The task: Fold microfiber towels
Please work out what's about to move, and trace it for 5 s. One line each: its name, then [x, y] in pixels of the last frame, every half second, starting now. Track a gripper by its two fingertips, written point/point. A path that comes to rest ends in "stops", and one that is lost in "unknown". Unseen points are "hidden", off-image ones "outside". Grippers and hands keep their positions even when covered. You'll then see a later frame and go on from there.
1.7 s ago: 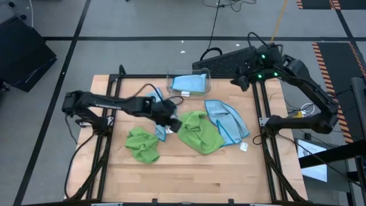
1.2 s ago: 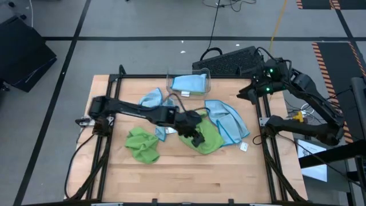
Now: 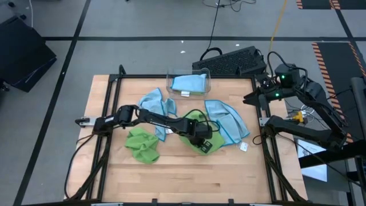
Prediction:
green microfiber towel: [200, 132] [200, 131] [200, 130] [198, 127] [196, 135] [194, 140] [193, 140] [192, 141] [193, 148] [189, 151] [185, 154]
robot's left gripper: [201, 143]/[201, 144] [201, 142]/[201, 142] [198, 139]/[198, 139] [196, 125]/[196, 125] [196, 131]/[196, 131] [181, 149]/[181, 149] [175, 149]/[176, 150] [166, 145]/[169, 147] [177, 143]/[179, 145] [180, 154]/[181, 155] [168, 163]/[170, 165]
robot's right gripper: [242, 101]/[244, 98] [243, 101]/[245, 98] [241, 100]/[242, 97] [229, 107]/[230, 105] [207, 130]/[206, 126] [198, 142]/[202, 138] [192, 142]/[197, 139] [183, 162]/[184, 159] [194, 182]/[194, 177] [199, 181]/[200, 175] [203, 162]/[206, 157]

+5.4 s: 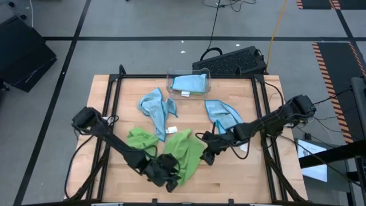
robot's left gripper: [179, 172]/[182, 179] [177, 179]/[184, 182] [174, 181]/[181, 183] [175, 177]/[183, 178] [175, 178]/[177, 179] [178, 181]/[179, 181] [180, 182]/[180, 182] [180, 182]/[180, 182] [180, 182]/[180, 182] [180, 181]/[180, 181] [182, 178]/[184, 179]
robot's right gripper: [200, 159]/[203, 154] [212, 159]/[214, 153] [221, 160]/[221, 153] [227, 157]/[226, 150] [222, 155]/[221, 148] [197, 153]/[196, 147] [194, 152]/[192, 146] [193, 153]/[192, 147] [193, 153]/[193, 152] [194, 152]/[194, 152] [203, 153]/[203, 153]

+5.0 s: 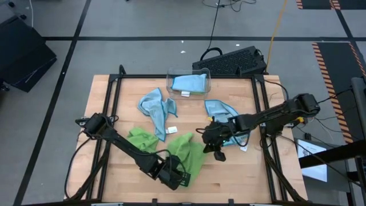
robot's left gripper: [182, 178]/[184, 179] [197, 158]/[205, 164] [201, 157]/[206, 163] [203, 158]/[203, 158] [203, 160]/[203, 160] [205, 160]/[205, 160] [205, 164]/[205, 164] stops
robot's right gripper: [203, 153]/[203, 153] [207, 157]/[207, 157] [205, 155]/[205, 155] [205, 155]/[205, 155] [204, 158]/[202, 151] [203, 162]/[201, 157] [204, 162]/[200, 155] [204, 167]/[200, 162] [203, 165]/[202, 164] stops

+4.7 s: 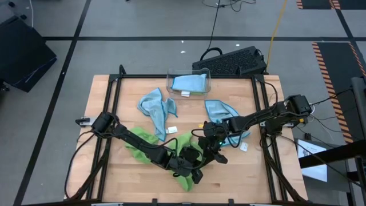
robot's left gripper: [205, 164]/[205, 165] [205, 165]/[205, 165] [205, 164]/[205, 165] [205, 165]/[205, 165] [204, 165]/[205, 165] [192, 174]/[194, 180] [188, 172]/[190, 176] [170, 181]/[172, 185] [172, 178]/[174, 182] [177, 181]/[179, 185] [173, 191]/[175, 195]
robot's right gripper: [204, 165]/[203, 164] [204, 165]/[203, 163] [204, 165]/[202, 163] [203, 164]/[203, 164] [203, 164]/[203, 164] [204, 164]/[204, 164] [203, 163]/[203, 163] [204, 162]/[204, 162] [204, 160]/[204, 160] [204, 156]/[204, 156] [205, 140]/[205, 140]

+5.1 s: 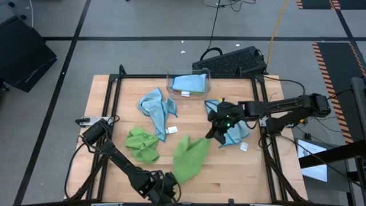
green microfiber towel: [190, 158] [196, 152] [197, 152] [198, 152] [196, 137] [193, 112] [192, 109] [190, 107] [189, 104] [194, 126] [197, 144]
robot's left gripper: [174, 189]/[176, 193] [187, 158]/[189, 162] [191, 147]/[193, 155] [188, 157]/[188, 159] [187, 135]/[187, 135] [179, 119]/[179, 119] [186, 164]/[186, 164] [180, 108]/[180, 108] [170, 114]/[170, 114] [183, 159]/[183, 159] [184, 186]/[184, 186]
robot's right gripper: [206, 137]/[206, 137] [208, 135]/[208, 135] [209, 135]/[209, 135] [209, 133]/[209, 133] [206, 113]/[206, 113] [217, 103]/[217, 103] [222, 135]/[222, 135] [217, 88]/[217, 88] [222, 101]/[222, 101] [228, 135]/[228, 135] [232, 159]/[232, 159]

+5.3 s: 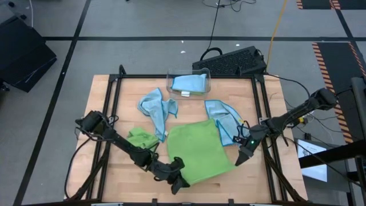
robot's left gripper: [186, 191]/[186, 191] [185, 185]/[185, 185] [181, 180]/[184, 184] [186, 156]/[189, 158] [176, 120]/[178, 122] [171, 118]/[172, 120] [172, 128]/[172, 131] [190, 137]/[191, 140] [176, 131]/[177, 133] [186, 150]/[186, 153] [172, 138]/[174, 139]
robot's right gripper: [237, 167]/[237, 167] [236, 166]/[236, 166] [235, 165]/[236, 164] [228, 157]/[228, 156] [211, 150]/[212, 148] [196, 157]/[197, 155] [195, 160]/[195, 160] [198, 160]/[198, 160] [203, 160]/[203, 160] stops

